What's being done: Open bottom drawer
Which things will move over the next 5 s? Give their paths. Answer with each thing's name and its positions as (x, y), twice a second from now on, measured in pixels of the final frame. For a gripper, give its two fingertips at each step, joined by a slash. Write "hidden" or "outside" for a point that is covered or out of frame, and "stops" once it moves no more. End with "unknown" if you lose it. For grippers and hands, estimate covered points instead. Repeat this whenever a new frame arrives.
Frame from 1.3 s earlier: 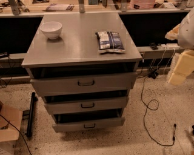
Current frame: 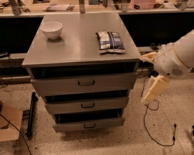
robot gripper with yellow fingers: (140, 58)/(143, 102) (133, 67)/(137, 107) (129, 78)/(132, 113) (128, 82)/(130, 115) (122, 92)/(124, 124) (120, 105)/(120, 135) (119, 115)/(119, 143) (120, 117)/(120, 143) (119, 116)/(116, 140) (118, 114)/(112, 133) (116, 112)/(109, 129)

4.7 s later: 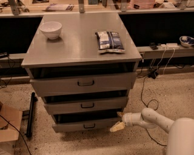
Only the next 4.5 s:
grey drawer with black handle: (89, 121) (89, 121) (89, 121) (89, 123) (89, 125) (89, 127) (89, 128) (89, 129) (89, 130) (89, 132)
robot gripper with yellow fingers: (117, 113)/(111, 130) (115, 113)/(108, 129) (110, 115)/(104, 128) (108, 119)/(104, 128) (106, 124)/(105, 128) (105, 125)/(104, 129) (104, 126)/(103, 131) (106, 129)/(105, 136) (108, 131)/(106, 140) (108, 133)/(107, 143)

